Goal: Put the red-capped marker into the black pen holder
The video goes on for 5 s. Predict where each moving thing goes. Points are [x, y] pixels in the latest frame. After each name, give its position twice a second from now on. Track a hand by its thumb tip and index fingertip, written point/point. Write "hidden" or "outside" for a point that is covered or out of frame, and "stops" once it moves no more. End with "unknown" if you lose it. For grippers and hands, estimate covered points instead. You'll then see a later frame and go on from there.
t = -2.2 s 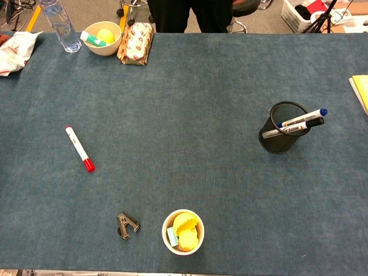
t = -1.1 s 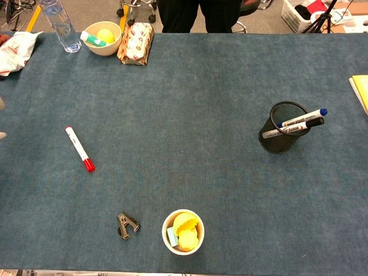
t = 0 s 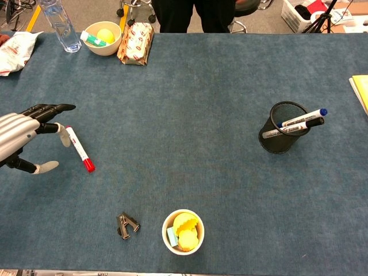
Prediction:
red-capped marker: [80, 149] [80, 149] [80, 149] [80, 149] [80, 149] [80, 149] [79, 150] [77, 151] [76, 151] [72, 151] [69, 142]
left robot hand: [57, 163]/[67, 145] [77, 164]/[89, 149] [94, 168]/[106, 154] [88, 168]/[99, 155] [81, 169]/[93, 156] [82, 168]/[93, 155] [83, 167]/[91, 157] [83, 166]/[87, 158] [83, 167]/[87, 160] [82, 163]/[83, 155] [80, 151]/[79, 142]

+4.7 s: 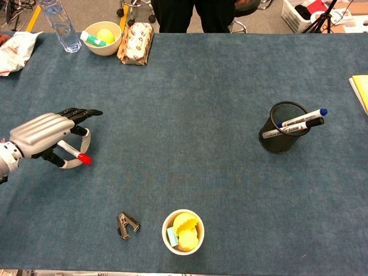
red-capped marker: [71, 150] [68, 137] [57, 119] [50, 106] [48, 106] [46, 108] [45, 110] [44, 111] [48, 104] [73, 82] [100, 63]
black mesh pen holder: [283, 127] [283, 127] [283, 127] [283, 127] [283, 127] [282, 127] [280, 127] [279, 127] [278, 122] [263, 116] [240, 113]
blue-capped marker: [299, 119] [299, 119] [299, 119] [299, 119] [299, 119] [297, 120] [294, 122] [292, 123] [292, 118] [276, 111] [253, 108]
black-capped marker: [293, 128] [293, 128] [293, 128] [293, 128] [293, 128] [291, 128] [289, 129] [287, 129] [286, 124] [271, 117] [247, 115]
left robot hand: [82, 161]/[82, 152] [78, 145]/[77, 136] [67, 125]/[64, 114] [59, 111]/[56, 99] [57, 110]/[54, 99] [55, 113]/[51, 102] [53, 115]/[49, 104] [51, 115]/[48, 105] [56, 108]/[53, 97] [80, 85]/[76, 70] [108, 63]/[103, 44]
right robot hand: outside outside outside [332, 141]/[333, 76] [309, 142]/[313, 82] [290, 140]/[296, 83] [279, 142]/[280, 94] [272, 142]/[270, 101] [271, 137]/[270, 96] [256, 131]/[254, 90] [234, 129]/[229, 88]

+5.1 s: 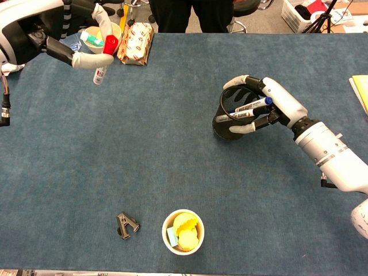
red-capped marker: [105, 60] [134, 46] [156, 39] [173, 38] [187, 51] [190, 56] [192, 70] [192, 115] [202, 116] [206, 122] [205, 126]
black mesh pen holder: [235, 112] [221, 114] [208, 112] [195, 113] [188, 117] [183, 120] [182, 120] [186, 120] [198, 120] [203, 126] [204, 129]
blue-capped marker: [248, 107] [232, 109] [219, 106] [206, 107] [200, 109] [195, 113] [194, 113] [198, 116] [208, 116] [210, 123] [209, 128]
black-capped marker: [242, 114] [227, 116] [215, 114] [202, 115] [195, 118] [190, 121] [190, 121] [194, 121] [204, 122] [207, 129] [206, 132]
left robot hand: [113, 59]/[108, 39] [141, 40]/[137, 17] [164, 29]/[158, 5] [182, 25]/[176, 4] [196, 40]/[191, 20] [199, 44]/[194, 26] [199, 48]/[199, 28] [191, 46]/[200, 29] [172, 34]/[181, 17] [164, 30]/[172, 13] [157, 23]/[165, 7]
right robot hand: [230, 129]/[224, 87] [216, 131]/[208, 90] [204, 129]/[194, 87] [191, 131]/[180, 88] [185, 134]/[174, 91] [180, 137]/[168, 95] [179, 137]/[167, 95] [183, 137]/[171, 96] [195, 138]/[183, 97] [200, 144]/[186, 105] [209, 146]/[189, 91]

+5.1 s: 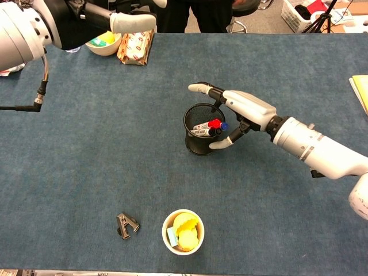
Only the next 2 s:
left robot hand: [156, 21]/[164, 6] [134, 30]/[142, 12] [93, 47]/[99, 26] [40, 70]/[43, 51] outside
right robot hand: [210, 146]/[189, 87] [243, 124]/[222, 59] [290, 106]/[270, 35] [338, 102]/[323, 26] outside

